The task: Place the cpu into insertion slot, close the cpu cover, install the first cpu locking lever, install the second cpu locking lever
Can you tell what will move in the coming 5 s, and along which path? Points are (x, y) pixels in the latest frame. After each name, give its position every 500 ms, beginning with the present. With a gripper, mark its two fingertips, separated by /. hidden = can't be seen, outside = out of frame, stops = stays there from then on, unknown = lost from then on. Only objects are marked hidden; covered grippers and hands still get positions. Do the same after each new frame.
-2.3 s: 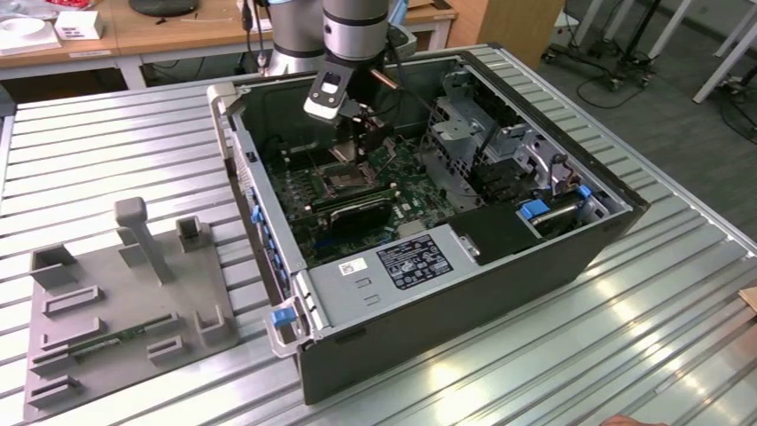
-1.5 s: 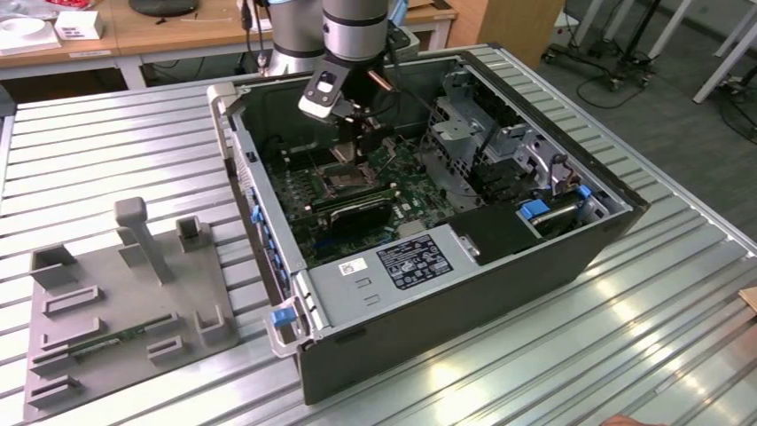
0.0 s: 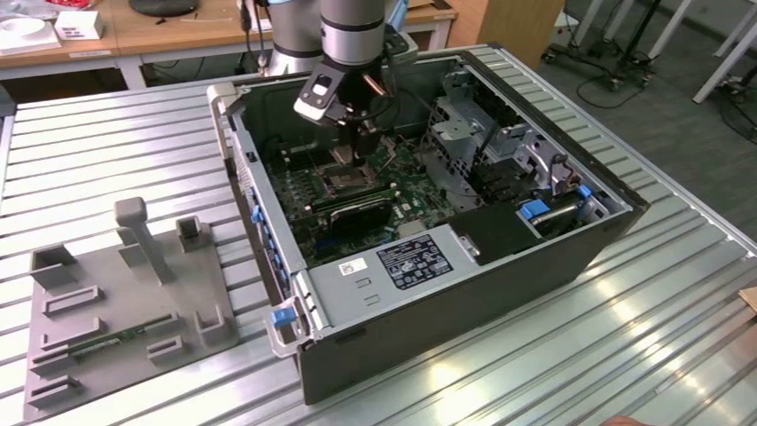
square silver CPU chip: (347, 154) (347, 157) (347, 160) (347, 163) (347, 166) (347, 166) (347, 166) (347, 167) stops
gripper: (360, 164)/(348, 147) (360, 167)/(349, 150) (360, 170)/(349, 153) (357, 173)/(347, 156) (357, 176)/(347, 158) stops

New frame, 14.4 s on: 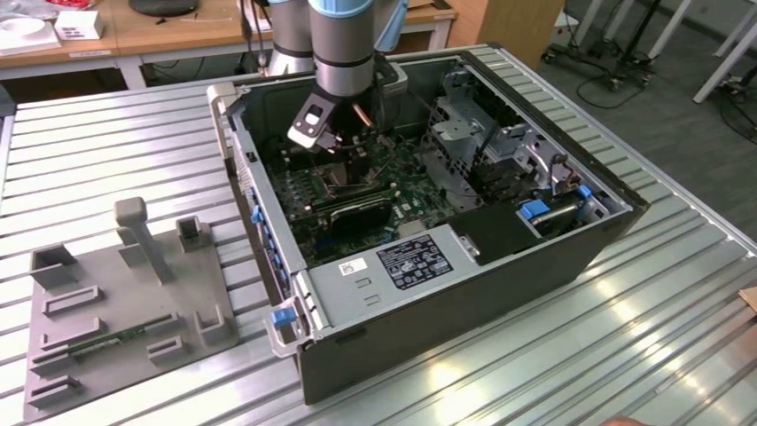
gripper: (354, 183)/(343, 163) (355, 178)/(343, 158) (355, 173)/(344, 152) (356, 170)/(344, 149) (356, 170)/(344, 149) (355, 169)/(344, 151) (353, 166)/(346, 155) (350, 162)/(349, 159) stops

